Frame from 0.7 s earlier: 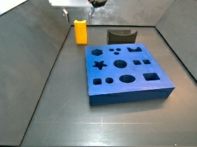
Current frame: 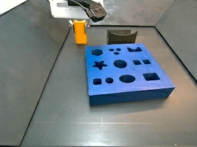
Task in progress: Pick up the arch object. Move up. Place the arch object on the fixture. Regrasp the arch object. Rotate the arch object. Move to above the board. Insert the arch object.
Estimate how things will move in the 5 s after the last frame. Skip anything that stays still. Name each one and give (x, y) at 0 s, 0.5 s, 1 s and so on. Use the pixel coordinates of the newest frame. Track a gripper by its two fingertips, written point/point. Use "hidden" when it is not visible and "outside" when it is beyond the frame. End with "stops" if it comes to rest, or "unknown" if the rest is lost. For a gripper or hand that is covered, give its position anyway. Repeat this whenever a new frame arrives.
yellow arch block: (81, 32) (79, 24) (78, 15) (76, 5) (75, 1) hidden hidden hidden hidden hidden (114, 17)
gripper: (86, 33)/(75, 33) (85, 28)/(76, 28) (83, 17)/(74, 17) (81, 3)/(71, 3) outside outside outside outside outside outside (121, 21)/(109, 20)

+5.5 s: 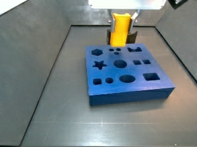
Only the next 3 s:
yellow arch block: (120, 30) (127, 30) (132, 36) (135, 35) (138, 35) (138, 38) (136, 43)
blue shape-hole board: (124, 72) (124, 72) (124, 72) (124, 72) (124, 72) (123, 71) (118, 67)
gripper: (127, 32)/(116, 32) (134, 32)/(123, 33) (139, 37)/(129, 38) (142, 37)/(131, 38) (146, 38)/(135, 40) (144, 41)/(133, 42) (141, 48)/(131, 48)

